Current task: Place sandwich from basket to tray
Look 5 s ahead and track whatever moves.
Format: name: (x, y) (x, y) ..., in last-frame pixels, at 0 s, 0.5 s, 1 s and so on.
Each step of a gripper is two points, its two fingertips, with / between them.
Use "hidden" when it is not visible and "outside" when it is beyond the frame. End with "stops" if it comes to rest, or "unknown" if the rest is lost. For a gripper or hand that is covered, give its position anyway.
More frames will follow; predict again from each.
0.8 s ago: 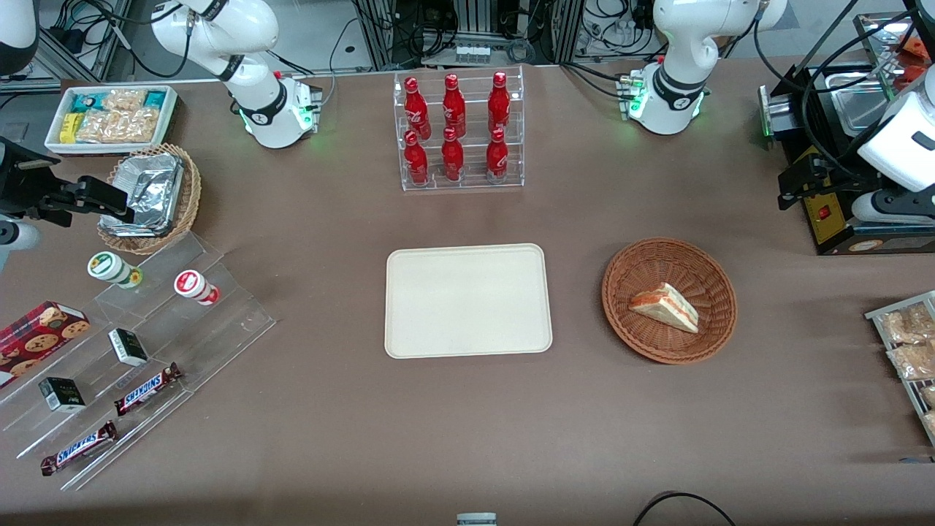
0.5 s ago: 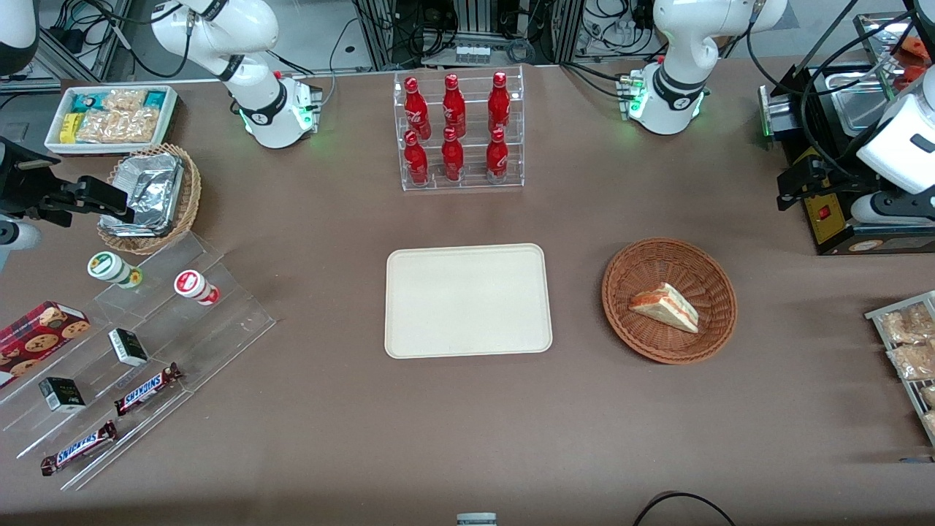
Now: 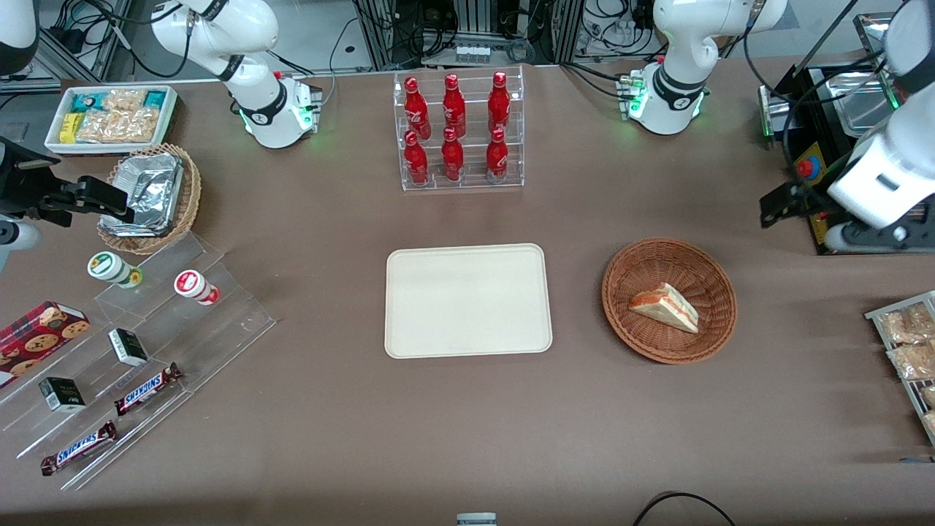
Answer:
triangular sandwich: (666, 307) (666, 307) (666, 307) (666, 307) (666, 307) (661, 307) (631, 306) (602, 305) (552, 299) (485, 290) (469, 287)
gripper: (764, 225)/(824, 225) (716, 273)/(757, 255) (681, 284)/(703, 253) (669, 302)/(685, 269) (664, 307)/(678, 274) (660, 308)/(670, 283) (663, 303)/(668, 293) (649, 291)/(654, 286) (531, 276)/(538, 273) (474, 268)/(480, 267) (465, 272)/(472, 272)

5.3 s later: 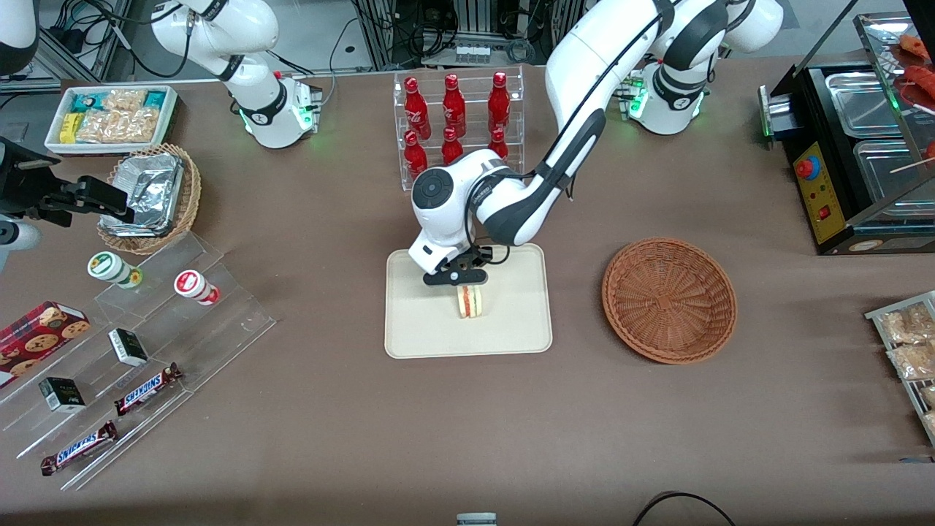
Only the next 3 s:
gripper: (465, 271)/(471, 270) (450, 271)/(479, 269) (463, 282)/(507, 271) (588, 277)/(637, 253) (709, 221)/(765, 205) (762, 181)/(822, 176) (768, 183)/(827, 182)

